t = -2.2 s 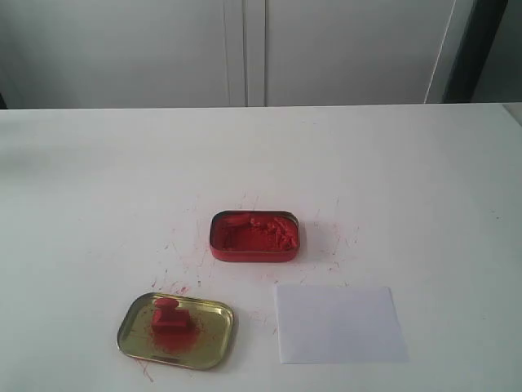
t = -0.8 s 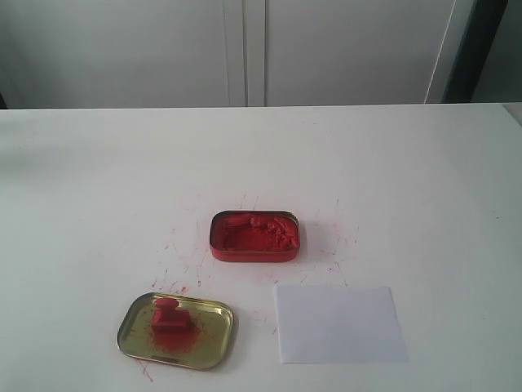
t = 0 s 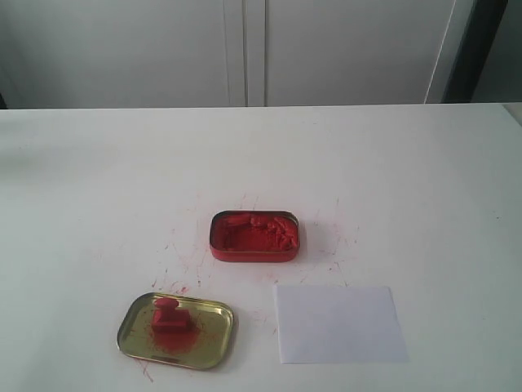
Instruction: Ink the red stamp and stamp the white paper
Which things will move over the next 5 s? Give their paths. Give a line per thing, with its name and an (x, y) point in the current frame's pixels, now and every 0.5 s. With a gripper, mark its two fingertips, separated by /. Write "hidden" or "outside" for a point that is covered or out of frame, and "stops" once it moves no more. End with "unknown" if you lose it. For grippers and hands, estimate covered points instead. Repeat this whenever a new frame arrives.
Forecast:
robot's left gripper: outside outside outside outside outside outside outside outside outside outside (49, 243)/(51, 244)

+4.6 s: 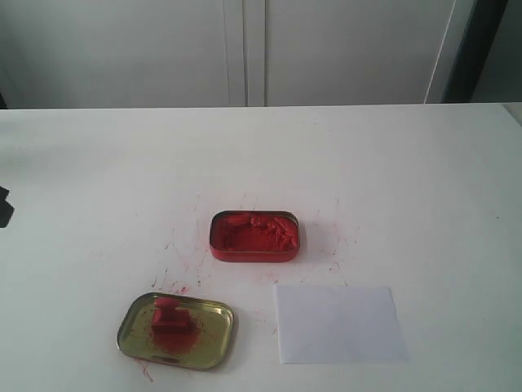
robot's left gripper: (0, 216)/(3, 216) (60, 247)/(63, 248) (120, 253)/(122, 255) (152, 283)/(152, 286) (162, 290)/(162, 294) (153, 286)/(154, 289) (158, 290)/(158, 293) (165, 271)/(163, 296) (167, 277)/(158, 322) (171, 294)/(163, 337) (171, 303)/(164, 340)

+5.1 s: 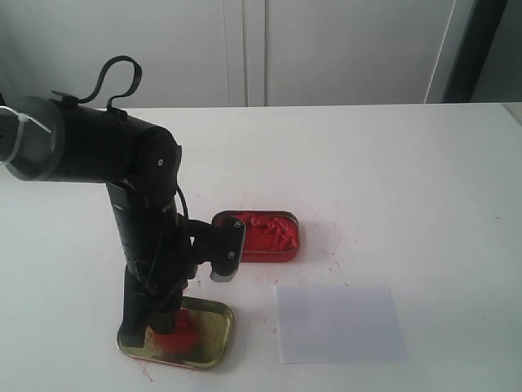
red stamp: (170, 317) (169, 319) (169, 313) (170, 297) (170, 287) (198, 234) (236, 214) (245, 219) (245, 224) (245, 231) (245, 234)
robot's left gripper: (171, 305)/(165, 338) (170, 311)/(167, 325) (167, 311)/(164, 325) (173, 287)/(170, 301) (169, 284)/(169, 297) (195, 219)/(196, 232) (241, 205)/(243, 215) (255, 213)/(257, 223) (249, 214)/(251, 223) (250, 223)/(252, 232) (250, 232)/(252, 241)

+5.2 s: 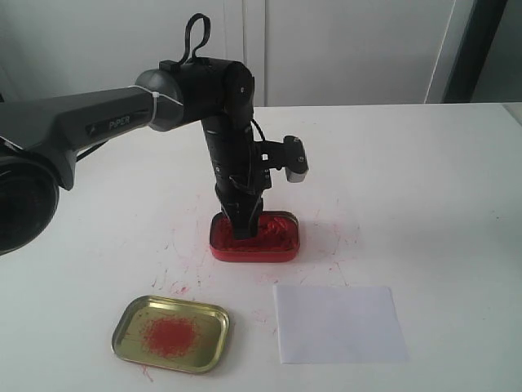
red stamp: (245, 234) (245, 234) (244, 228) (243, 221) (246, 223) (250, 227) (262, 234) (279, 237) (312, 263) (318, 288) (307, 311)
robot's left gripper: (249, 233)/(251, 242) (248, 233)/(250, 242) (248, 226)/(250, 235) (248, 210)/(250, 219) (248, 212)/(250, 222) (250, 217)/(252, 227) (265, 226)/(267, 237) (277, 224)/(279, 235) (310, 251)/(315, 263) (315, 292)/(321, 305) (304, 306)/(310, 320)

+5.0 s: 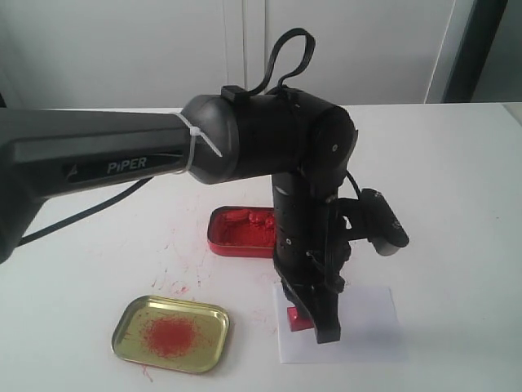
red stamp: (306, 313) (314, 312) (321, 311) (323, 308) (324, 312) (324, 313) (325, 308) (328, 301) (328, 297) (324, 300) (320, 302)
white paper: (339, 324) (339, 324) (339, 324) (339, 324) (339, 324) (339, 324) (340, 321) (342, 316) (342, 313) (337, 314) (333, 315)
robot's left gripper: (305, 304)/(311, 319) (318, 294)/(324, 308) (324, 299)/(330, 313) (322, 296)/(328, 310) (324, 308)/(330, 322) (320, 317)/(326, 331) (324, 308)/(330, 321) (330, 291)/(336, 305) (331, 288)/(337, 302) (316, 296)/(322, 309) (321, 298)/(326, 313)

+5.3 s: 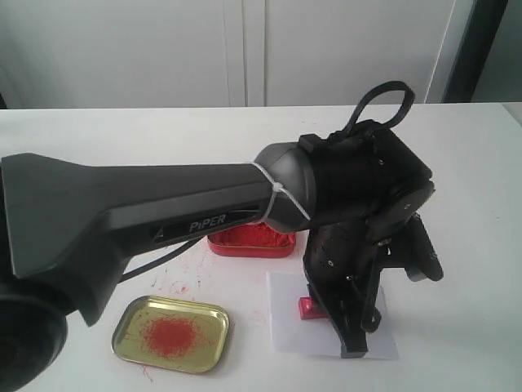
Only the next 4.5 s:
red stamp: (317, 304) (316, 298) (314, 288) (300, 274) (269, 268) (233, 270) (200, 268) (155, 259) (126, 269) (126, 269)
robot's left gripper: (320, 295)/(325, 311) (317, 287)/(322, 302) (318, 282)/(324, 297) (304, 264)/(311, 277) (276, 253)/(285, 262) (220, 261)/(229, 267) (198, 263)/(206, 265) (142, 256)/(150, 253) (118, 269)/(127, 265) (117, 268)/(127, 264)

